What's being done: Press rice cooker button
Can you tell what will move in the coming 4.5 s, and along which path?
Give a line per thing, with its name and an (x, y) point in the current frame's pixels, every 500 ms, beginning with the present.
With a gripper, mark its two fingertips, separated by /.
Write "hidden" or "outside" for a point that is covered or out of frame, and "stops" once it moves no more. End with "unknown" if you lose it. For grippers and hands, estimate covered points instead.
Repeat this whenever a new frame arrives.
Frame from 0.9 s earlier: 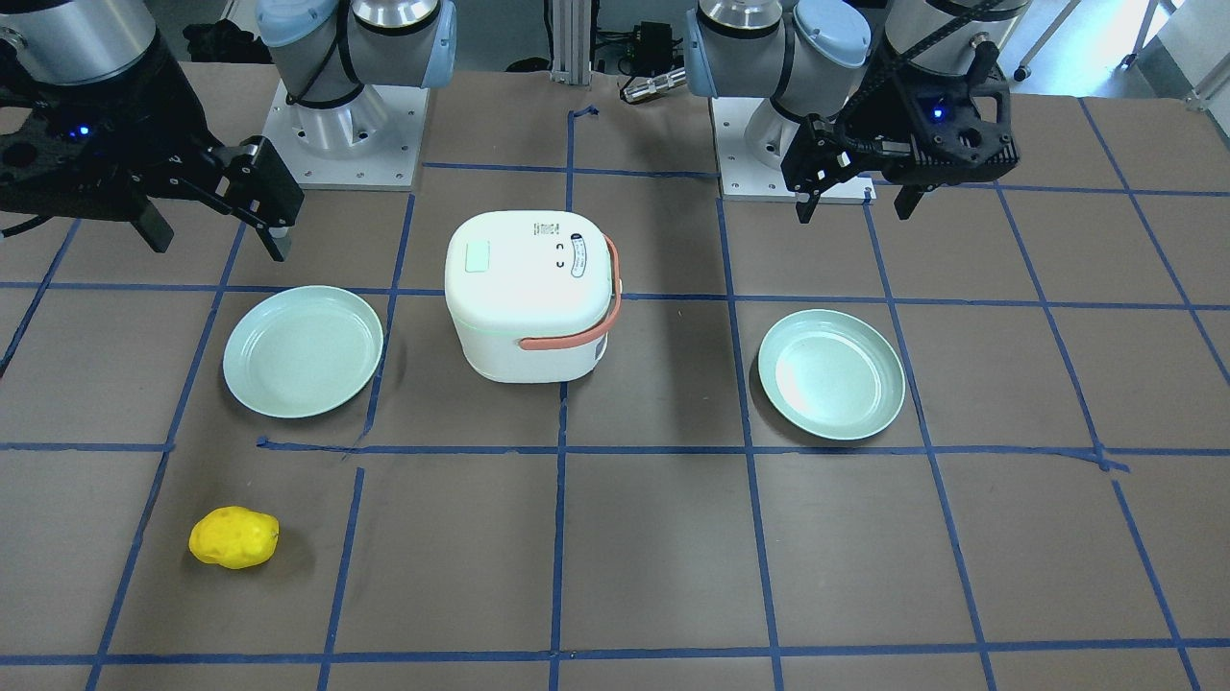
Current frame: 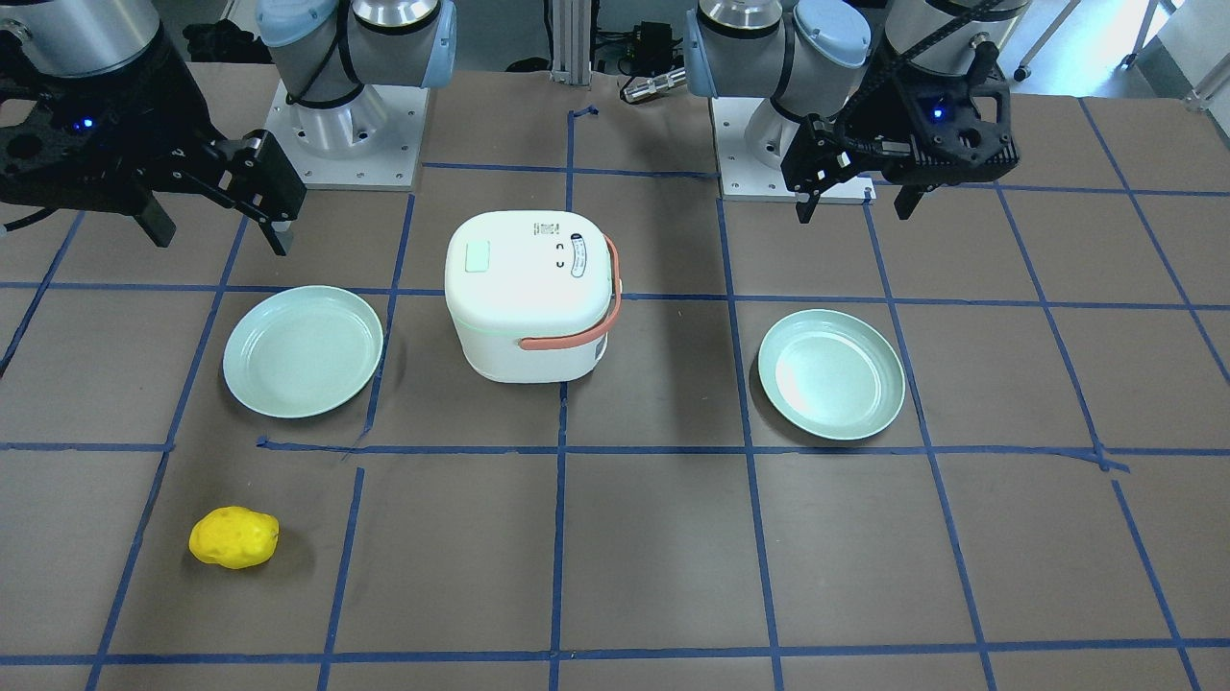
white rice cooker lid: (529, 267) (529, 267) (529, 267) (529, 267) (529, 267) (529, 267) (529, 265) (554, 244) (596, 213) (597, 213)
robot's right gripper: (281, 248)/(172, 238) (287, 246)/(179, 235) (296, 235)/(208, 227) (343, 221)/(339, 220) (433, 246)/(433, 246) (469, 257)/(469, 257) (473, 258)/(473, 258) (468, 265)/(425, 260) (402, 265)/(306, 249) (312, 261)/(204, 251)

